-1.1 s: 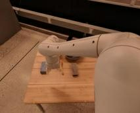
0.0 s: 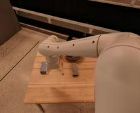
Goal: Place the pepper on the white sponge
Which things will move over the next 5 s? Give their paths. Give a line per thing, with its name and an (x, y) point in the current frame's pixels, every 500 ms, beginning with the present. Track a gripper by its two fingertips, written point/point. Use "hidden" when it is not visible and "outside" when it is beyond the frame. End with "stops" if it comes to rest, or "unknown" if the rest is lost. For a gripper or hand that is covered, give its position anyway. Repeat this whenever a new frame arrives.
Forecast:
robot's right gripper: (49, 74)/(62, 72) (49, 74)/(62, 72) (49, 74)/(62, 72) (48, 65)/(61, 63) (51, 61)/(63, 62) (51, 61)/(63, 60) (53, 62)/(64, 63) (53, 64)/(65, 64) (53, 65)/(64, 65) (57, 67)/(61, 67) (58, 63)/(59, 63)

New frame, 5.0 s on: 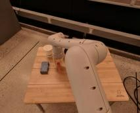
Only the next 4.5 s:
red chili pepper: (59, 67) (52, 65) (45, 63) (40, 61) (41, 64) (42, 66) (44, 68) stops
robot's right gripper: (58, 63)/(59, 63) (52, 54)/(53, 54) (43, 55)/(44, 55) (39, 59)/(40, 59) (40, 62)/(41, 62) (41, 65)/(42, 64) (43, 67)/(44, 66) (41, 67)/(47, 65) (38, 68)/(49, 65) (39, 68)/(50, 65)

